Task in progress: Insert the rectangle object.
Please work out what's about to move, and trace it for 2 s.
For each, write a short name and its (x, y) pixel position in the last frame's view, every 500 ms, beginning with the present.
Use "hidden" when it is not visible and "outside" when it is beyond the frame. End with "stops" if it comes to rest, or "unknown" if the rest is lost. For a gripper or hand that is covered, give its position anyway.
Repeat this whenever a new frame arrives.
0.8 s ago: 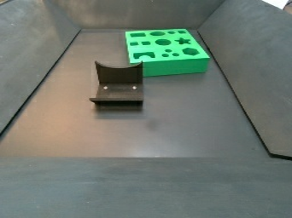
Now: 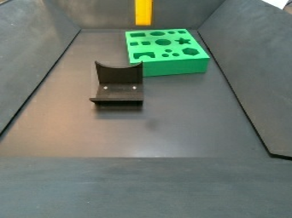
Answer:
yellow rectangular peg: (144, 11) (135, 18) (135, 18) (136, 18) (138, 17)

